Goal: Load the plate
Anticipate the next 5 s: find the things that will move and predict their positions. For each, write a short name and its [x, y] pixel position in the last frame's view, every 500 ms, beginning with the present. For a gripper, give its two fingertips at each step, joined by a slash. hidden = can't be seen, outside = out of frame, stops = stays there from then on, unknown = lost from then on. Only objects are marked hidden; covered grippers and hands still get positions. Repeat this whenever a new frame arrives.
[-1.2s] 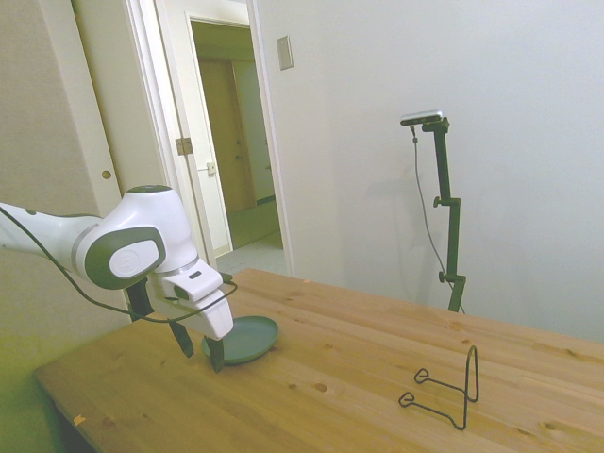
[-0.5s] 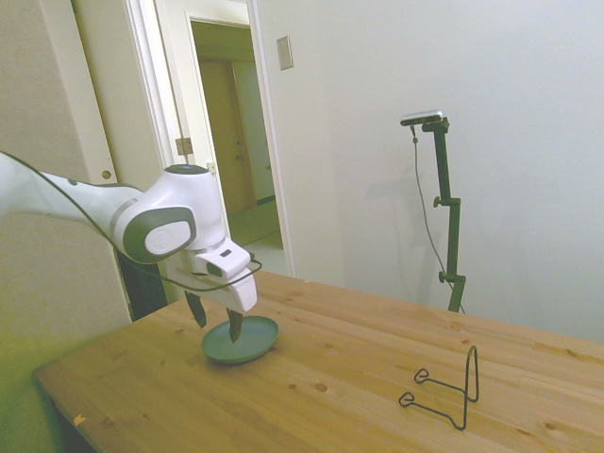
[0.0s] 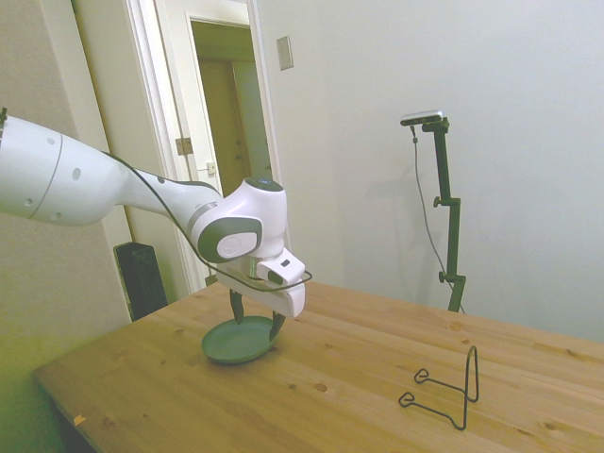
green plate: [240, 340] [240, 340] [240, 340] [240, 340] [240, 340] [240, 339] [241, 339] [237, 336] [245, 334] [291, 332] [348, 332]
gripper: [272, 336]/[243, 320] [282, 342]/[253, 325] [283, 340]/[255, 323] [284, 349]/[257, 331] [283, 350]/[257, 332] [280, 350]/[264, 339] [274, 348]/[270, 345] [269, 339]/[269, 339] [271, 328]/[271, 328] [312, 322]/[312, 322] [370, 305]/[370, 305]

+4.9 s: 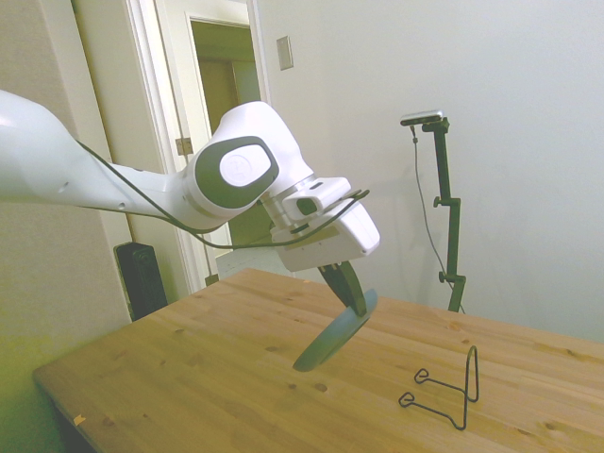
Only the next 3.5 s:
green plate: [335, 330] [400, 338] [441, 332] [448, 334] [451, 340] [449, 343] [445, 354] [444, 361]
gripper: [359, 311]/[359, 311] [421, 308]/[421, 308] [463, 301]/[463, 301] [461, 285]/[461, 285] [470, 304]/[470, 304] [467, 305]/[467, 305] [464, 316]/[464, 316] [462, 318]/[460, 319]

